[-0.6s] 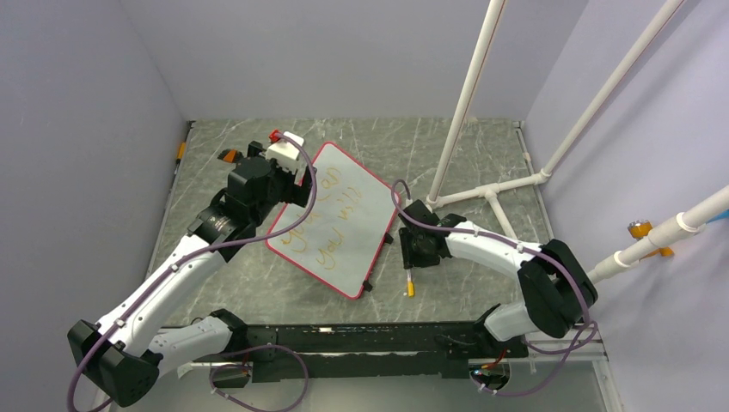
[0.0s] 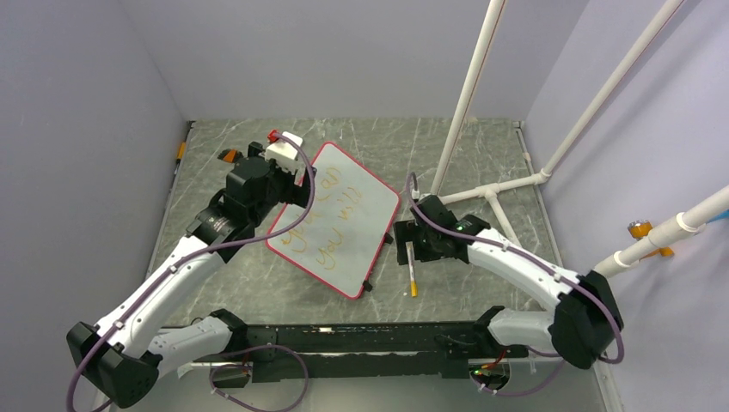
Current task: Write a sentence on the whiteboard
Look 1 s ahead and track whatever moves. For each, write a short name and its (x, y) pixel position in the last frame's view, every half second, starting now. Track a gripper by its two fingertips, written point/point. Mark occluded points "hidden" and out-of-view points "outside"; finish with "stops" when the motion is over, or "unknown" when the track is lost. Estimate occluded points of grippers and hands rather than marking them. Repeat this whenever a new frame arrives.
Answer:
robot's left gripper: (276, 163)/(311, 178) (251, 176)/(289, 187) (219, 212)/(259, 217)
robot's right gripper: (400, 259)/(431, 253) (401, 240)/(432, 232) (407, 231)/(438, 223)

